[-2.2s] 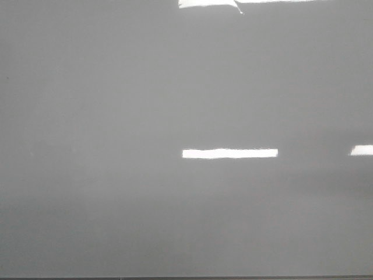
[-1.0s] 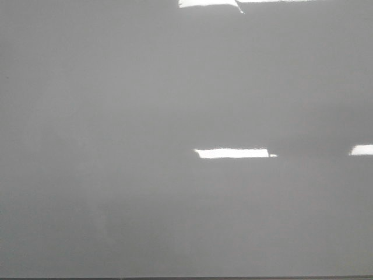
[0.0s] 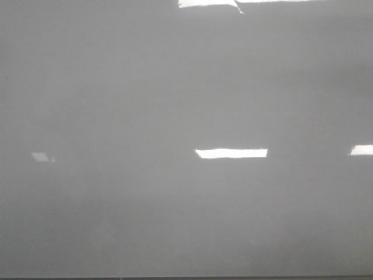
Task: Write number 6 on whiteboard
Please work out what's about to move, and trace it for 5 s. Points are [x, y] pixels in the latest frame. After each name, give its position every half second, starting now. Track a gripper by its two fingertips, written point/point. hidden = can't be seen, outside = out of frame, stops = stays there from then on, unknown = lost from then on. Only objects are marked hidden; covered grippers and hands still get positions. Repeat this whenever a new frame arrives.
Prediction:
black marker with red magnet taped on: hidden hidden hidden hidden hidden hidden hidden [61, 28] [191, 70] [229, 68] [233, 56]
left gripper: outside outside outside outside outside outside outside outside [146, 132]/[161, 120] [181, 135]/[197, 122] [192, 120]/[208, 107]
right gripper: outside outside outside outside outside outside outside outside [353, 57]/[323, 33] [310, 66]/[268, 34] [289, 61]/[259, 23]

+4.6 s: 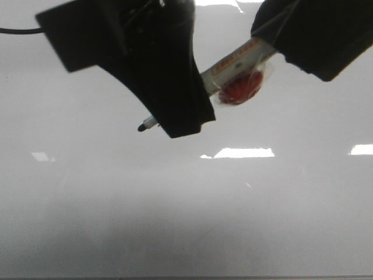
black marker with red magnet taped on: [232, 66] [233, 54] [233, 55] [275, 46] [329, 43] [301, 8] [290, 39] [279, 40] [280, 8] [293, 1] [297, 1]
left gripper: [185, 134]/[202, 121] [193, 118]/[209, 104] [193, 121]/[210, 107] [95, 58]/[110, 43] outside outside outside outside outside [209, 54]/[223, 32] [284, 60]/[299, 38]
right gripper: [303, 68]/[259, 35] [287, 60]/[259, 20] [280, 54]/[255, 20] [323, 40]/[303, 12] [362, 43]/[352, 26] [318, 15]/[312, 4] [308, 46]/[301, 34] [300, 48]/[292, 34] [298, 22]/[288, 6] outside outside

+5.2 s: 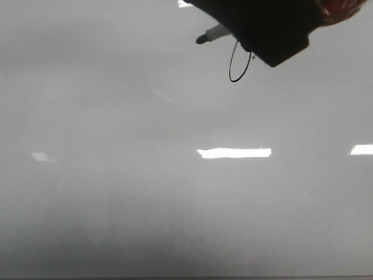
black marker with red magnet taped on: [298, 1] [295, 5] [91, 28] hidden hidden hidden [0, 65] stops
left gripper: [290, 55]/[303, 34] [274, 59]/[259, 50] [84, 30]/[76, 23] outside outside [16, 66]/[8, 91] outside outside outside outside outside

